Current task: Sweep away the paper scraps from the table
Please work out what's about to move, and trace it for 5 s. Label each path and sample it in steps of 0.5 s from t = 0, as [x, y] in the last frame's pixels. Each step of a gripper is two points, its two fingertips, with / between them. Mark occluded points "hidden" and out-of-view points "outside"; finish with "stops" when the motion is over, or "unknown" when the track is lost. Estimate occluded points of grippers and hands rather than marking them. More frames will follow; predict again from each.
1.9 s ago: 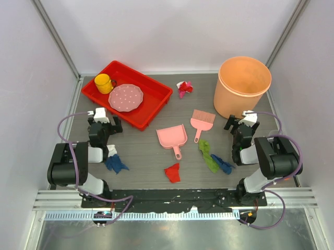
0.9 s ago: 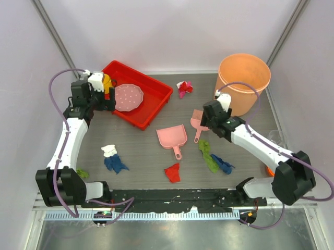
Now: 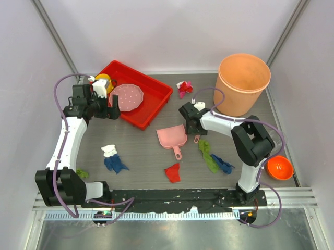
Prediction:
pink hand brush: [202, 123] [199, 122] [190, 106] [171, 107] [155, 112] [148, 107] [141, 104] [152, 144] [155, 146] [164, 142] [198, 113]
robot's left gripper: [103, 111]/[120, 113] [108, 112]/[124, 115] [143, 112]/[150, 126] [150, 98]/[146, 118] [151, 107]/[141, 125] [150, 112]/[147, 116] [148, 115]/[147, 117] [156, 143]/[156, 145] [158, 146]/[158, 147] [158, 138]/[160, 149] [148, 118]/[162, 127]
robot's right gripper: [193, 133]/[203, 133] [197, 132]/[199, 132] [192, 118]/[196, 118] [174, 120]/[177, 120] [159, 125]/[163, 125] [153, 123]/[156, 123] [163, 110]/[177, 106] [169, 127]/[176, 112] [166, 135]/[168, 127] [167, 130]/[168, 129] [207, 98]/[208, 98]

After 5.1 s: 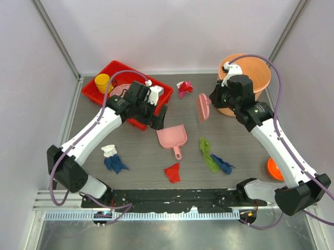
pink hand brush: [205, 107] [209, 109] [210, 112] [211, 112] [210, 106] [210, 100] [180, 118] [122, 156] [104, 153] [132, 148] [163, 140]
pink dustpan: [172, 139] [172, 139] [173, 139] [174, 135] [175, 126] [176, 117] [122, 89] [84, 97] [73, 103] stops
blue paper scrap: [115, 164] [115, 164] [115, 164] [115, 164] [115, 164] [115, 164] [115, 164] [115, 164] [117, 164] [137, 160] [171, 155]
robot's left gripper: [148, 120]/[163, 127] [164, 138]/[183, 141] [165, 146]/[183, 149] [171, 151]/[179, 152] [174, 149]/[177, 150] [167, 133]/[170, 135] [117, 108]/[121, 109] [83, 118]/[88, 118] [73, 123]/[77, 123] stops
robot's right gripper: [211, 97]/[213, 97] [215, 99]/[216, 99] [216, 103]/[218, 103] [216, 106]/[218, 106] [218, 106]/[219, 106] [224, 93]/[226, 93] [193, 108]/[194, 108] [128, 142]/[129, 141] [110, 138]/[112, 137] [142, 134]/[143, 133] [180, 128]/[182, 128]

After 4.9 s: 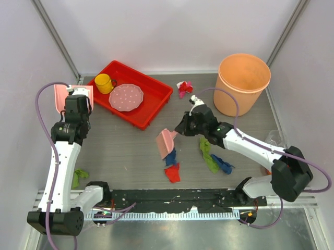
pink hand brush: [167, 142] [145, 130] [91, 152] [73, 171] [99, 163] [127, 156] [146, 152] [164, 151] [172, 167] [180, 154] [180, 131]
pink dustpan: [74, 103] [72, 102] [62, 91] [65, 92] [69, 93] [78, 96] [91, 103] [102, 109] [105, 112] [108, 113] [109, 113]
white paper scrap: hidden [175, 133] [175, 133] [175, 133] [175, 133] [175, 133] [175, 133] [175, 133] [175, 133] [174, 127] [174, 114]
blue paper scrap: [170, 155] [178, 153] [178, 153] hidden hidden [179, 153] [181, 153] [183, 154] [183, 156] [191, 139] hidden
small green paper scrap: [79, 177] [79, 177] [79, 177] [80, 177] [106, 169] hidden hidden hidden [170, 155] [175, 140] [180, 125]
red paper scrap: [173, 173] [173, 173] [173, 173] [173, 173] [173, 173] [173, 173] [173, 173] [173, 173] [175, 171] [183, 152] [184, 137]
robot's left gripper: [74, 123]/[78, 122] [72, 122]/[77, 122] [65, 113]/[70, 112] [68, 113]/[73, 113] [69, 114]/[74, 113] [75, 115]/[80, 115] [87, 120]/[92, 121] [91, 127]/[95, 129] [94, 130]/[98, 131] stops
robot's right gripper: [177, 129]/[178, 129] [157, 117]/[158, 116] [102, 137]/[103, 136] [79, 154]/[80, 153] [98, 150]/[99, 149] [148, 137]/[149, 136] [165, 130]/[166, 129] [169, 140]/[170, 138] [174, 166]/[174, 165] [179, 141]/[180, 140] [180, 129]/[181, 127]

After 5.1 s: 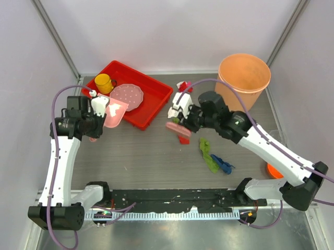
pink hand brush: [180, 128] hidden hidden [190, 105] [190, 111] hidden hidden hidden hidden [187, 120] [174, 120]
pink dustpan: [109, 114] [123, 132] [128, 141] [135, 146] [140, 148] [138, 153] [136, 155] [139, 153] [144, 150] [150, 149] [155, 144]
white paper scrap: [174, 113] [174, 113] [174, 113] [174, 113] [170, 116] [169, 117] [169, 124] [173, 132] [176, 132] [177, 131] [166, 137]
blue paper scrap: hidden [190, 119] [190, 119] [191, 122] [186, 144] [185, 151] stops
small green paper scrap: [180, 124] [181, 124] [181, 124] [180, 126] [180, 154] [181, 163] [181, 163] [181, 164] [182, 165] stops
red paper scrap: [184, 136] [184, 136] [184, 136] [184, 137] [172, 166] [168, 176] stops
magenta paper scrap: [184, 91] [184, 91] [184, 91] [188, 110] [176, 136] [172, 144] stops
small red paper scrap: [186, 87] [186, 87] [186, 89] [191, 107] [179, 134] [175, 142] stops
small white paper scrap: [181, 85] [181, 85] hidden [183, 108] [170, 130] [166, 137] [166, 138] [166, 140] [166, 141] [167, 141] [163, 144]
robot's left gripper: [97, 131]/[101, 132] [109, 146]/[112, 148] [114, 155]/[117, 157] [119, 154]/[121, 157] [124, 154]/[126, 157] [121, 158]/[123, 161] [118, 160]/[120, 163] [121, 158]/[123, 161] [129, 153]/[130, 156] [134, 149]/[136, 152] [140, 145]/[141, 148]
robot's right gripper: [180, 122]/[181, 121] [187, 68]/[188, 66] [181, 75]/[182, 73] [187, 100]/[187, 98] [187, 119]/[187, 118] [182, 111]/[183, 109] [172, 117]/[172, 115] [180, 131]/[179, 129] [191, 108]/[193, 107] [189, 110]/[191, 110] [177, 111]/[178, 110]

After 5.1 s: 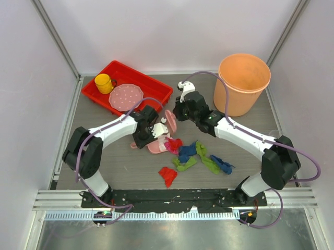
pink hand brush: [172, 120] [176, 118] [188, 105] [202, 87] [234, 59] [234, 72] [219, 77] [200, 85] [195, 90] [228, 65] [241, 64]
pink dustpan: [156, 144] [161, 137] [163, 125] [163, 116] [163, 111] [162, 112] [161, 112] [162, 102] [162, 88] [169, 68] [184, 56]
orange bucket: [242, 84] [242, 84] [242, 84] [242, 84] [242, 84] [242, 84] [233, 85] [213, 89] [203, 94] stops
white paper scrap: [164, 137] [165, 137] [169, 129] [169, 120] [168, 115] [167, 116] [166, 116] [166, 106] [166, 92] [173, 73] hidden
small red paper scrap: [176, 144] [179, 143] [182, 143] stops
small white paper scrap: [162, 144] [161, 141] [164, 132] [164, 124] [164, 119] [163, 120] [162, 121] [162, 111] [162, 97] [169, 78] hidden
robot's left gripper: [141, 144]/[142, 147] [146, 141]/[148, 144] [147, 131]/[149, 134] [146, 125]/[148, 128] [146, 120]/[148, 123] [145, 121]/[147, 124] [144, 122]/[146, 125] [143, 113]/[146, 116] [143, 103]/[146, 106] [151, 81]/[154, 84] [166, 71]/[168, 74]
robot's right gripper: [175, 112]/[176, 111] [181, 109]/[183, 109] [192, 101]/[193, 101] [207, 81]/[209, 80] [238, 49]/[241, 48] [237, 61]/[239, 61] [221, 72]/[222, 72] [204, 79]/[205, 79] [196, 85]/[198, 84] [230, 58]/[233, 57] [246, 58]/[248, 57]

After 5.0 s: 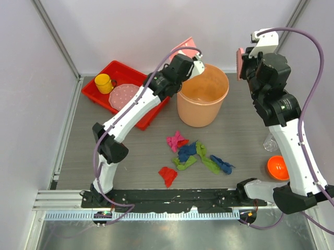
pink hand brush: [241, 64] [252, 62] [244, 64] [234, 66] [201, 85] [186, 129] [185, 128] [176, 132] [170, 131] [172, 129] [172, 134]
pink dustpan: [184, 56] [196, 60] [190, 55] [181, 47] [152, 105] [145, 163] [148, 164] [149, 159] [150, 156] stops
blue paper scrap: [187, 152] [187, 152] [187, 152] [187, 152] [187, 152] [187, 152] [187, 152] [182, 152] [178, 152] [178, 153] [178, 157]
magenta paper scrap: [175, 141] [175, 141] [175, 141] [175, 141] [175, 141] [175, 141] [175, 141] [166, 146] [159, 149] stops
small red paper scrap: [183, 143] [183, 143] [183, 143] [183, 143] [183, 143] [183, 143] [182, 143] [172, 147] [166, 149] stops
robot's left gripper: [167, 70]/[169, 74] [178, 66]/[178, 69] [181, 59]/[180, 62] [166, 59]/[167, 63] [130, 114]/[132, 118] [125, 162]/[126, 165] [130, 164]/[131, 167] [132, 159]/[133, 163] [133, 157]/[134, 160] stops
robot's right gripper: [246, 58]/[249, 57] [259, 58]/[262, 58] [255, 60]/[258, 59] [246, 63]/[248, 62] [218, 80]/[220, 79] [196, 115]/[198, 115] [189, 116]/[191, 115] [182, 120]/[184, 119] [170, 121]/[172, 121] [182, 110]/[184, 110] [174, 122]/[175, 122]

